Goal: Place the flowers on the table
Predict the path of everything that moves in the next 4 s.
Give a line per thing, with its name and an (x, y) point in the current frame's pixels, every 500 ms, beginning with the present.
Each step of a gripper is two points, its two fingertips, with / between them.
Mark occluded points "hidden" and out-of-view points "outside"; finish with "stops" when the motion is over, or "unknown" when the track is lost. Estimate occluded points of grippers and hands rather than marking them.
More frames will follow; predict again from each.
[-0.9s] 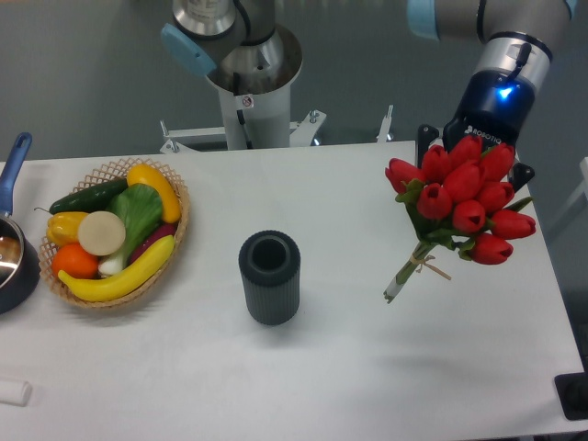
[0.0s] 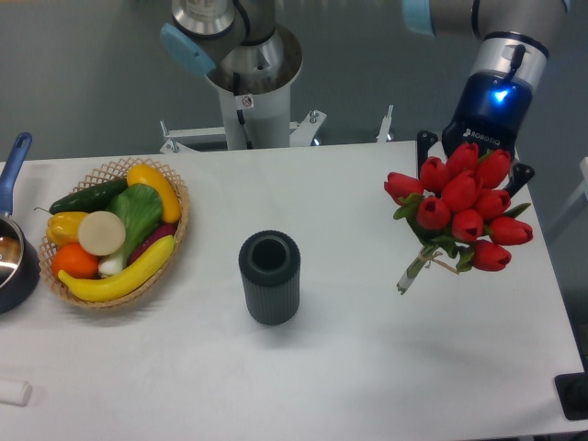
red tulip bouquet: (458, 211) (438, 233) (423, 249) (404, 268) (405, 291) (406, 312) (404, 323) (402, 329) (401, 333)
gripper: (461, 235)/(427, 222) (448, 250)/(416, 239) (444, 252)/(419, 243) (427, 261)/(406, 251) (420, 274)/(402, 263) (434, 303)/(416, 292) (435, 311)/(409, 294) (479, 312)/(430, 287) (514, 289)/(463, 264)

